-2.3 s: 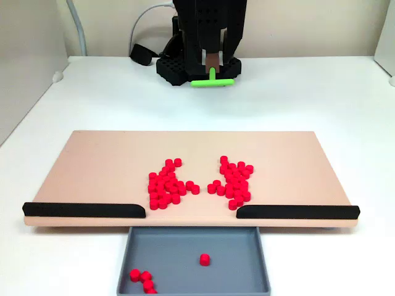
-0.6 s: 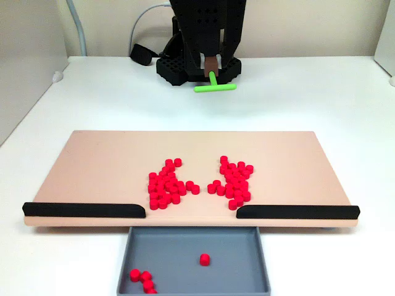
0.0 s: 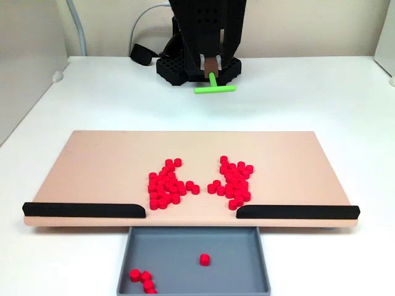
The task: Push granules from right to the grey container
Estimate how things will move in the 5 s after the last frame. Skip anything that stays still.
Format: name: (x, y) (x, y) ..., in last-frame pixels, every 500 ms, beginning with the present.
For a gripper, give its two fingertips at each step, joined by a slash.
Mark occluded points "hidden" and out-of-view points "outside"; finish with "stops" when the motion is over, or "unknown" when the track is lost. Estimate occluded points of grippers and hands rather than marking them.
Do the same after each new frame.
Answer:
green T-shaped pusher with brown handle: (213, 77) (197, 70) (173, 69) (128, 90) (86, 131) (100, 158) (102, 181) (109, 184) (115, 187) (122, 188) (127, 190)
black robot gripper: (202, 69)/(220, 69) (182, 63)/(200, 60) (152, 63)/(170, 57) (100, 88)/(114, 75) (55, 128)/(70, 115) (68, 157)/(83, 141) (70, 181)/(84, 164) (76, 185)/(90, 167) (83, 188)/(96, 170) (90, 190)/(102, 171) (95, 191)/(107, 172)

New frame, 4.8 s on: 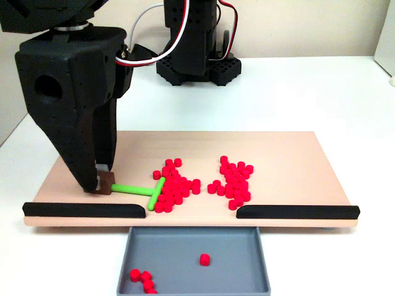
green T-shaped pusher with brown handle: (126, 189) (130, 190) (130, 190) (130, 190) (133, 192) (136, 194) (139, 197) (145, 201) (160, 201) (178, 153) (193, 74)
pile of red granules: (174, 186) (176, 186) (176, 186) (177, 186) (178, 187) (180, 188) (182, 188) (183, 186) stops
black robot gripper: (94, 191)/(106, 172) (97, 191)/(109, 173) (97, 191)/(109, 173) (98, 191)/(111, 173) (102, 191)/(115, 173) (105, 192)/(120, 174) (108, 192)/(125, 175) (114, 193)/(135, 178) (133, 188)/(157, 177) (158, 140)/(183, 134) (185, 66)/(206, 67)

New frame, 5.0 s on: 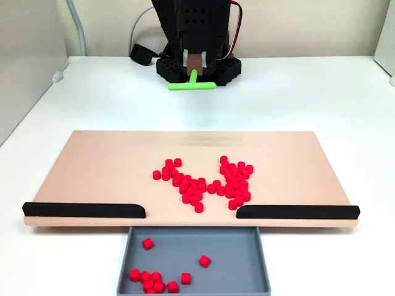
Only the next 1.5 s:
green T-shaped pusher with brown handle: (193, 74) (200, 68) (194, 70) (194, 70)
black robot gripper: (185, 66)/(206, 67) (190, 60)/(211, 60) (185, 62)/(206, 62) (185, 62)/(206, 62)

